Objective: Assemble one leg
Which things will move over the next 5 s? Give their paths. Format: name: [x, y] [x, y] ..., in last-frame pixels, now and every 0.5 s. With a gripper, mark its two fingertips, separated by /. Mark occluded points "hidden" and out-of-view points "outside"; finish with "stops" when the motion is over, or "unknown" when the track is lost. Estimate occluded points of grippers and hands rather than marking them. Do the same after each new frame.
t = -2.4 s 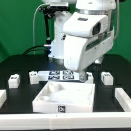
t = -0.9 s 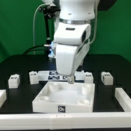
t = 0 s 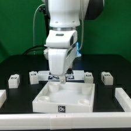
white square tabletop: [66, 97] [66, 97] [66, 97] [66, 97] [66, 97] [66, 97] [72, 98] [82, 99] [89, 99] [92, 101] [94, 103]
gripper: [63, 82]/[68, 74] [62, 84]/[66, 75] [67, 89]/[70, 80] [67, 89]/[70, 82] [68, 86]/[69, 85] [68, 86]/[69, 85] [71, 86]/[71, 85] [77, 87]/[77, 87] [82, 87]/[82, 87] [87, 89]/[87, 88] [87, 90]/[87, 90]

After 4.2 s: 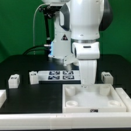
white square tabletop: [91, 100] [93, 102] [94, 103] stops
gripper: [85, 88]/[85, 87] [87, 90]/[87, 89] [87, 91]/[87, 89] [88, 94]/[86, 86] [88, 95]/[86, 86] [89, 87]/[87, 80] [90, 80]/[93, 74] [87, 80]/[98, 74] [89, 74]/[108, 72] [103, 72]/[120, 70] [102, 72]/[120, 70]

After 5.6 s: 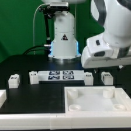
white table leg with markers: [107, 78] [107, 78] [107, 78] [107, 76] [107, 72] [106, 67] [108, 66] [109, 64] [109, 62] [112, 63] [114, 68]
gripper: [99, 72]/[116, 70] [100, 74]/[117, 72] [99, 78]/[115, 77] [103, 78]/[112, 77] [104, 78]/[111, 77] [102, 67]/[110, 66] [104, 64]/[112, 64] [105, 66]/[113, 65] [105, 58]/[114, 57] [107, 57]/[116, 56] [109, 66]/[118, 65]

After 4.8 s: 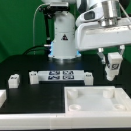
white table leg with markers: [113, 66] [114, 72] [114, 73] [120, 77] [121, 85] [120, 88] [121, 90] [119, 94] [118, 94] stops
gripper: [109, 63]/[118, 62] [109, 69]/[118, 68] [108, 68]/[118, 67] [115, 73]/[125, 72] [113, 83]/[124, 81] [113, 84]/[124, 82] [114, 86]/[125, 85] [113, 91]/[123, 90] [112, 92]/[124, 91] [106, 94]/[129, 90] [106, 94]/[129, 90]

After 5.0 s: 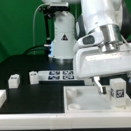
gripper: [106, 94]/[129, 90] [105, 94]/[128, 90] [108, 90]/outside [112, 91]/[130, 87] [114, 90]/[125, 88] [113, 90]/[126, 90] [116, 88]/[125, 92] [115, 88]/[128, 92] [109, 90]/outside [109, 93]/outside [110, 94]/[130, 87]

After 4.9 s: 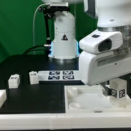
gripper: [110, 94]/[130, 87] [115, 92]/[124, 89] [113, 91]/[125, 90] [114, 90]/[124, 93] [114, 90]/[124, 93] [107, 90]/outside [107, 93]/outside [108, 95]/[130, 88] [114, 93]/[123, 90] [114, 93]/[124, 90] [113, 91]/[125, 92]

